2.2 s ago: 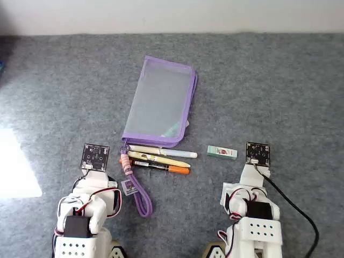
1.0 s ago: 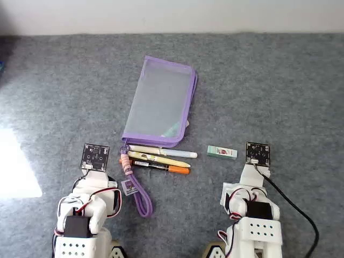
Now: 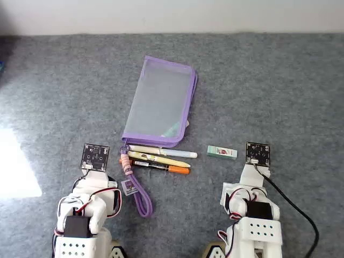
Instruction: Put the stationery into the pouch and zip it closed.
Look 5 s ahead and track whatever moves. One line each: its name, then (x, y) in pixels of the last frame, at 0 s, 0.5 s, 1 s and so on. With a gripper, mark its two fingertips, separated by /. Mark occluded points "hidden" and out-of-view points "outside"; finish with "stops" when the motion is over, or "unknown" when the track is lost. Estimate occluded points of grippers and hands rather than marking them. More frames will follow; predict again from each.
right gripper: (245, 179)/(251, 179) (245, 179)/(251, 179) (245, 179)/(251, 179) (245, 179)/(251, 179) (239, 162)/(253, 164) (224, 144)/(246, 146) (183, 141)/(204, 136) (147, 149)/(168, 146) (131, 164)/(149, 159) (126, 170)/(142, 165) (121, 168)/(138, 162)

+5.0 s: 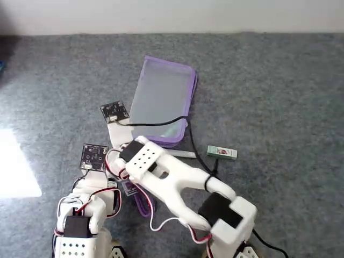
purple mesh zipper pouch: (161, 102) (161, 102) (161, 102) (161, 102) (161, 102) (161, 102) (166, 102) (173, 101) (174, 102) (175, 105) (176, 110)
orange and black marker: (155, 166) hidden (178, 175) (178, 175) (178, 175) (178, 175) (178, 175) (178, 175) (178, 175) (178, 175) hidden
left gripper: (100, 175)/(106, 175) (100, 175)/(106, 175) (100, 175)/(106, 175) (100, 175)/(106, 175) (100, 175)/(106, 175) (100, 175)/(106, 175) (100, 175)/(106, 175) (100, 175)/(106, 175) (103, 172)/(109, 172) (110, 163)/(122, 166) (122, 146)/(148, 156)
right gripper: (121, 168)/(138, 162) (135, 167)/(143, 164) (155, 163)/(161, 161) (146, 161)/(153, 157) (143, 165)/(153, 161) (146, 162)/(152, 159) (154, 157)/(159, 155) (157, 151)/(161, 148) (158, 146)/(163, 143) (161, 146)/(166, 143) (166, 151)/(171, 148)

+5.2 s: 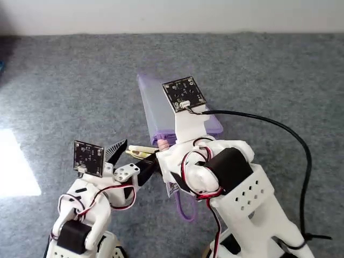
purple mesh zipper pouch: (177, 112) (179, 114) (179, 116) (179, 116) (178, 118) (177, 119) (178, 127) (171, 131) (164, 129) (170, 123) (170, 118)
left gripper: (127, 140)/(158, 152) (134, 141)/(161, 153) (140, 142)/(163, 154) (142, 142)/(162, 153) (144, 144)/(157, 151) (147, 145)/(153, 149) (139, 150)/(143, 152) (127, 154)/(131, 154) (119, 153)/(134, 157) (123, 147)/(144, 152) (133, 139)/(151, 143)
right gripper: (168, 153)/(173, 150) (170, 157)/(176, 154) (172, 159)/(177, 156) (171, 162)/(176, 158) (169, 168)/(174, 165) (167, 174)/(172, 171) (198, 175)/(203, 172) (221, 165)/(227, 163) (222, 152)/(228, 149) (223, 152)/(229, 149) (212, 153)/(218, 150)

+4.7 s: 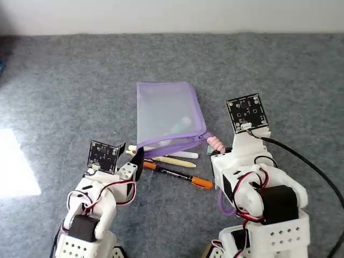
purple mesh zipper pouch: (169, 119) (171, 118) (183, 118) (192, 128) (193, 131) (171, 135) (136, 140) (109, 145) (111, 144) (109, 144) (107, 145)
left gripper: (125, 142)/(142, 147) (139, 136)/(157, 140) (135, 135)/(143, 138) (136, 141)/(156, 148) (144, 144)/(158, 152) (130, 146)/(136, 151) (100, 149)/(105, 154) (76, 153)/(84, 157) (75, 160)/(97, 162) (68, 160)/(95, 161) (66, 159)/(88, 161)
right gripper: (223, 152)/(229, 149) (205, 154)/(211, 150) (209, 156)/(216, 152) (206, 161)/(216, 156) (207, 160)/(218, 156) (197, 154)/(208, 148) (180, 143)/(190, 137) (165, 134)/(175, 128) (160, 133)/(170, 127) (161, 134)/(172, 128) (168, 138)/(180, 132)

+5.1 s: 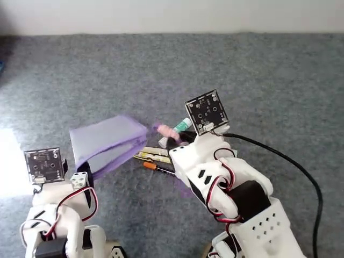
purple mesh zipper pouch: (107, 145) (103, 150) (101, 151) (101, 152) (101, 152) (101, 152) (101, 149) (98, 141) (96, 133) stops
mint green eraser: (222, 153) hidden hidden hidden hidden (228, 156) (214, 153) (156, 135) (99, 117) (92, 122) (86, 129)
left gripper: (66, 159)/(87, 161) (62, 157)/(71, 160) (59, 157)/(66, 159) (59, 159)/(66, 161) (59, 159)/(66, 161) (60, 162)/(67, 164) (61, 161)/(68, 163) (60, 152)/(66, 153) (59, 143)/(64, 144) stops
right gripper: (170, 139)/(182, 132) (202, 146)/(228, 140) (216, 153)/(236, 141) (214, 156)/(231, 141) (215, 158)/(227, 145) (223, 158)/(230, 149) (204, 152)/(214, 144) (145, 136)/(159, 126) (87, 119)/(104, 108) (81, 125)/(98, 111) (80, 128)/(96, 113)

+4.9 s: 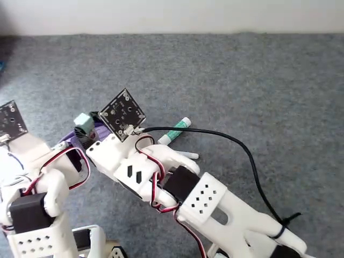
green and white glue stick: (174, 132) (174, 132) (174, 132) (174, 132) (174, 132) (174, 132) (171, 128) (167, 125) (163, 127) (158, 153) (150, 128)
mint green eraser: (87, 126) (83, 142) stops
right gripper: (77, 129)/(93, 113) (94, 125)/(108, 112) (168, 126)/(189, 117) (179, 125)/(200, 121) (174, 123)/(194, 126) (169, 121)/(188, 130) (164, 114)/(182, 120) (158, 108)/(176, 110) (153, 107)/(170, 106) (145, 129)/(166, 121) (140, 107)/(162, 100)

